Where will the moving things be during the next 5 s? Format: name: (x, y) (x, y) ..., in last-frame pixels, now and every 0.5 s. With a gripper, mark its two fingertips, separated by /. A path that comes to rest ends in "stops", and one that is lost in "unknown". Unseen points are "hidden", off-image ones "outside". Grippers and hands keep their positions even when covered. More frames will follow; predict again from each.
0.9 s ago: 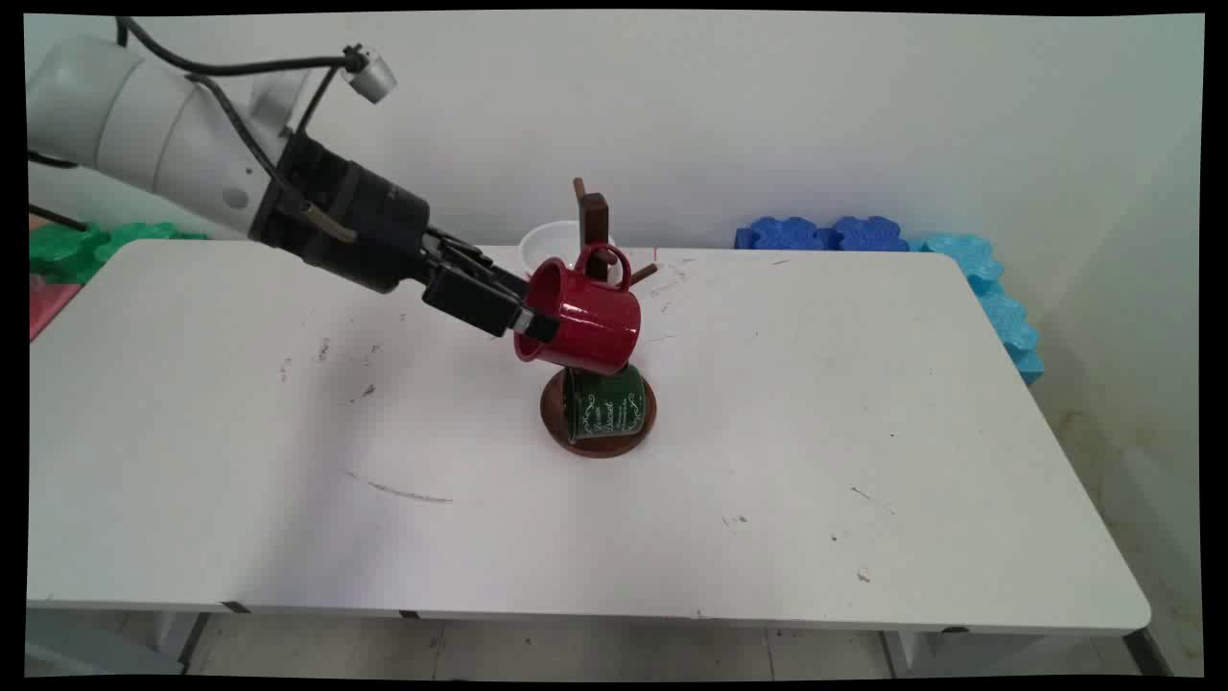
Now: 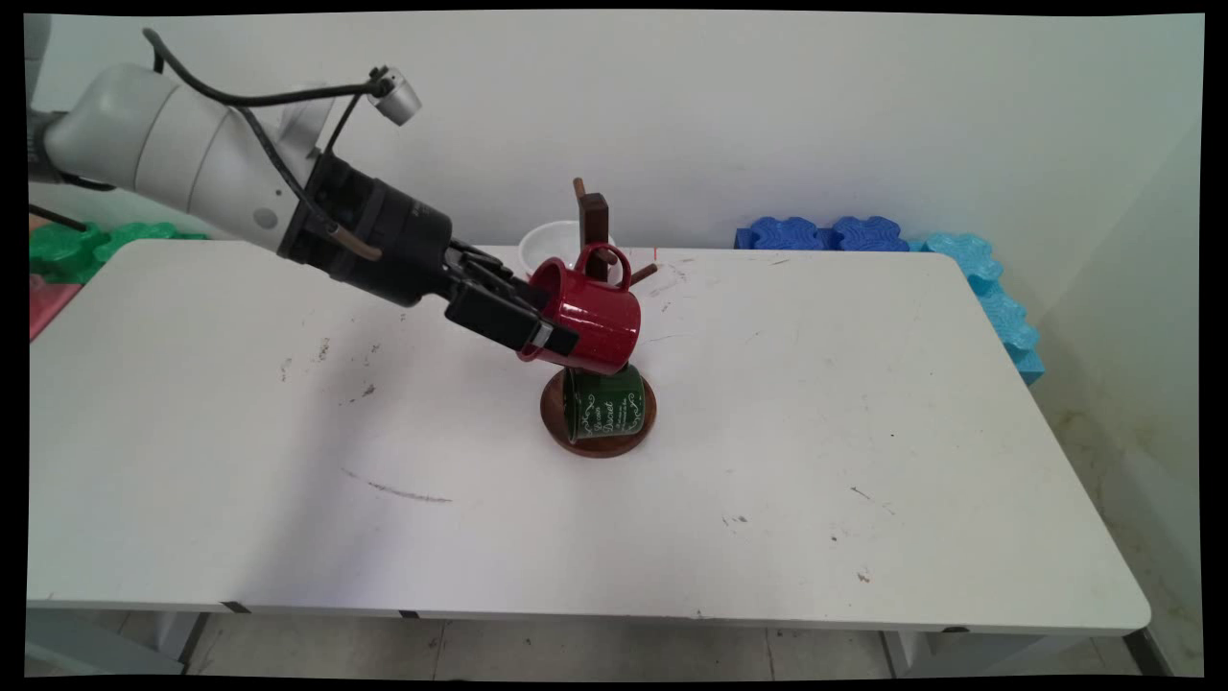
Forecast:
red mug: (581, 313) (589, 311) (592, 314) (596, 318) (606, 334) (617, 368) (607, 377) (574, 374) (540, 371) (507, 362) (473, 344)
black robot gripper: (576, 344)/(570, 315) (576, 335)/(570, 324) (573, 333)/(569, 324) (573, 335)/(569, 326) (575, 341)/(573, 332) (578, 351)/(578, 342) (565, 355)/(568, 345) (533, 353)/(537, 344) (501, 352)/(506, 343) (469, 346)/(475, 337) (439, 329)/(444, 321)

